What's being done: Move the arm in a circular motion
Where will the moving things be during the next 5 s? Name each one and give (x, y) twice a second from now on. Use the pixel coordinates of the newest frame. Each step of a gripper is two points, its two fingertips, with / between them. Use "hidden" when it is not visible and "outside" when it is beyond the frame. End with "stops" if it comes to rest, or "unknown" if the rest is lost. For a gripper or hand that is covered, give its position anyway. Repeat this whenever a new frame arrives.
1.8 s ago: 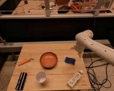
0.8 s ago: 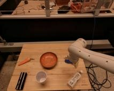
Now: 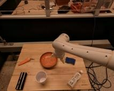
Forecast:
robot's right gripper: (64, 62)/(52, 56) (66, 55)/(55, 50) (76, 55)/(66, 48) (81, 60)/(71, 52) (79, 68)/(67, 59) (68, 68)/(56, 61) (62, 61)/(51, 56) (68, 57)/(57, 51) (78, 58)/(68, 51) (80, 65)/(69, 57) (73, 70)/(61, 62)

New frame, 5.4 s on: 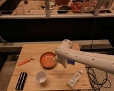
robot's right gripper: (65, 67)/(53, 61) (64, 59)/(53, 54) (72, 56)/(61, 51) (78, 60)/(67, 53) (79, 66)/(67, 58) (68, 66)/(56, 60) (60, 62)/(48, 58) (65, 55)/(54, 51) (74, 54)/(63, 48) (77, 61)/(66, 54) (76, 67)/(64, 60)

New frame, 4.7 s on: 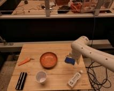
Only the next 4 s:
robot's right gripper: (78, 65)/(66, 58) (71, 66)/(59, 61) (63, 62)/(51, 58) (66, 55)/(55, 51) (75, 55)/(64, 50) (78, 60)/(67, 54) (77, 65)/(65, 59) (71, 66)/(59, 60) (66, 61)/(54, 57)

